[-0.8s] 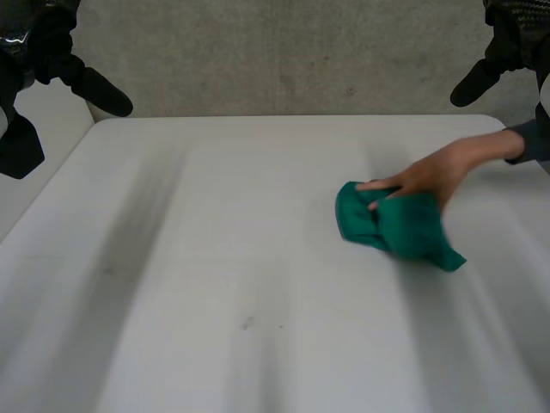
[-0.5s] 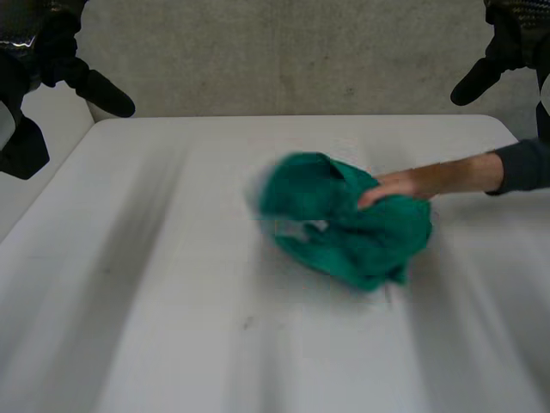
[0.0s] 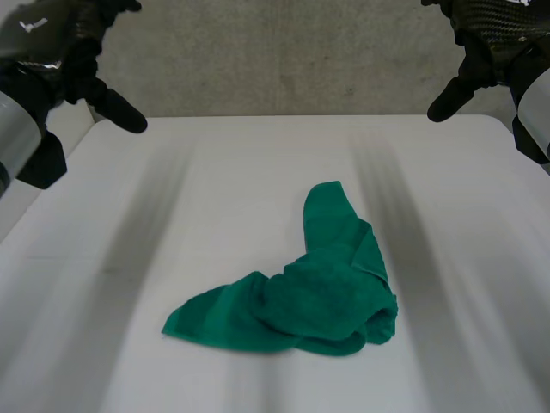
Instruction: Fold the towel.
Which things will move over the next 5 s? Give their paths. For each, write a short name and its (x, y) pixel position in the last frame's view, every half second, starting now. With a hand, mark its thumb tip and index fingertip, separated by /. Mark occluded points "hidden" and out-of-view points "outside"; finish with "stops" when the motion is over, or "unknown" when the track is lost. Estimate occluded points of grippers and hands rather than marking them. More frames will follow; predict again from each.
green towel: (305, 294) (312, 278) (320, 262) (298, 203) (244, 204) (207, 149) (238, 173) (286, 222) (304, 240) stops
left robot hand: (142, 127)/(138, 7) (158, 175)/(158, 95) (174, 223)/(177, 183) (166, 138)/(170, 117) (139, 121)/(142, 98) outside outside (156, 244)/(163, 228) stops
right robot hand: (432, 116)/(424, 2) (432, 165)/(420, 89) (431, 214)/(417, 176) (453, 120)/(441, 104) (419, 191)/(403, 143) (290, 255)/(282, 219) (302, 241)/(291, 202) (354, 214)/(337, 166) (367, 226)/(350, 182) (355, 263)/(341, 234) (349, 259)/(337, 234)

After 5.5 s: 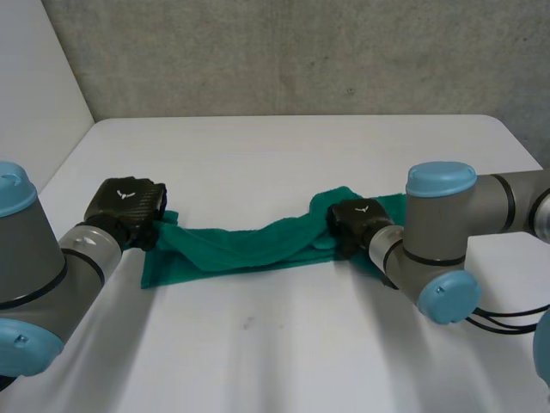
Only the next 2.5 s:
green towel: (302, 239) (302, 241) (290, 157) (290, 177) (290, 196) (292, 205)
left robot hand: (153, 244)/(161, 228) (143, 262)/(152, 246) (125, 89)/(132, 69) (133, 161)/(138, 142) (140, 232)/(145, 215) (141, 234)/(147, 217)
right robot hand: (344, 255)/(333, 234) (429, 250)/(408, 228) (454, 77)/(443, 52) (433, 164)/(423, 132) (412, 250)/(404, 213) (420, 260)/(414, 223)

